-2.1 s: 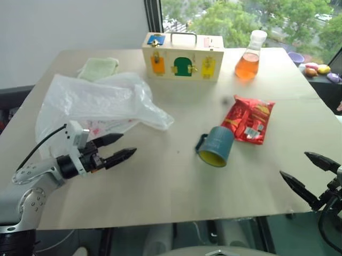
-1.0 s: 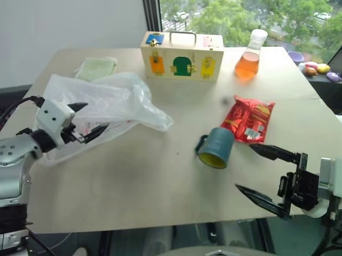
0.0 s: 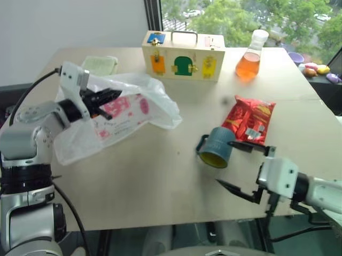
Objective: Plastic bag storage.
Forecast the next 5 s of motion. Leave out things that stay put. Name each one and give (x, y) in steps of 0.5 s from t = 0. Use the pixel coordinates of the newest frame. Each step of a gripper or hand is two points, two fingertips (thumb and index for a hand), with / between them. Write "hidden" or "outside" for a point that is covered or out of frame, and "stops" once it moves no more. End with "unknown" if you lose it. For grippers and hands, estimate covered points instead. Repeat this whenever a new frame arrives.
translucent plastic bag: (113, 112) (127, 114) (132, 114) (139, 116) (150, 124) (147, 125) (150, 126) (149, 126) (146, 125) (146, 123) (138, 121)
blue mug: (215, 147) (219, 144) (198, 129) (167, 120) (131, 126) (123, 133) stops
red snack packet: (248, 121) (248, 121) (247, 120) (246, 119) (245, 119) (244, 119) (244, 117) (233, 115) (212, 120) (202, 132) (170, 113)
left gripper: (121, 91)/(121, 93) (139, 93)/(140, 95) (147, 89)/(148, 91) (155, 86)/(156, 88) (157, 82)/(158, 84) (152, 82)/(153, 84) (157, 84)/(158, 86) (157, 82)/(158, 84) (156, 78)/(157, 80) (158, 77)/(159, 79) (161, 91)/(163, 93)
right gripper: (227, 143)/(215, 179) (227, 135)/(221, 153) (207, 124)/(206, 129) (177, 111)/(176, 115) (156, 103)/(149, 113) (211, 97)/(195, 119) (248, 121)/(238, 128) (239, 118)/(237, 122) (223, 121)/(223, 124) (211, 131)/(211, 134) (171, 111)/(171, 114)

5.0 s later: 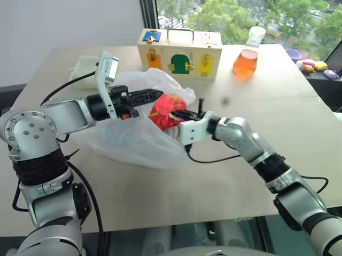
translucent plastic bag: (138, 121) (140, 123) (143, 123) (146, 123) (149, 122) (158, 118) (183, 111) (206, 109) (206, 109) (205, 110) (204, 101)
blue mug: (122, 133) (122, 133) (123, 133) (123, 133) (125, 133) (130, 131) (149, 123) (170, 115) (168, 116) (166, 117) (168, 113)
red snack packet: (170, 113) (165, 111) (166, 111) (170, 114) (173, 118) (177, 120) (192, 121) (208, 122) (207, 121) (205, 123) (205, 114)
left gripper: (161, 91)/(163, 93) (162, 88)/(163, 90) (162, 87)/(163, 89) (162, 84)/(163, 86) (167, 82)/(169, 84) (173, 80)/(174, 82) (186, 106)/(187, 116) (202, 149)/(204, 171) (224, 151)/(229, 173) (231, 155)/(235, 181) (221, 127)/(227, 141)
right gripper: (171, 111)/(171, 114) (171, 107)/(166, 113) (185, 98)/(175, 108) (194, 97)/(182, 110) (195, 94)/(188, 102) (209, 87)/(207, 91) (246, 83)/(245, 86) (262, 95)/(260, 98) (261, 98)/(259, 100) (261, 98)/(259, 100) (265, 80)/(263, 83)

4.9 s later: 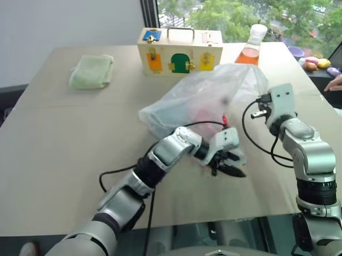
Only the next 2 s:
translucent plastic bag: (206, 109) (197, 67) (220, 45) (220, 124) (208, 129)
blue mug: (167, 117) (169, 98) (197, 77) (199, 104) (190, 109)
red snack packet: (206, 123) (200, 81) (232, 65) (229, 121) (218, 128)
left gripper: (240, 158)/(246, 176) (146, 0)/(150, 0) (152, 0)/(156, 0) (173, 129)/(174, 130) (143, 135)/(156, 143)
right gripper: (261, 97)/(259, 100) (279, 12)/(277, 15) (307, 0)/(304, 0) (282, 156)/(279, 159) (289, 157)/(271, 171)
human hand: (330, 90)/(324, 91) outside (335, 87)/(329, 88) (332, 89)/(327, 90) (322, 91)/(316, 92)

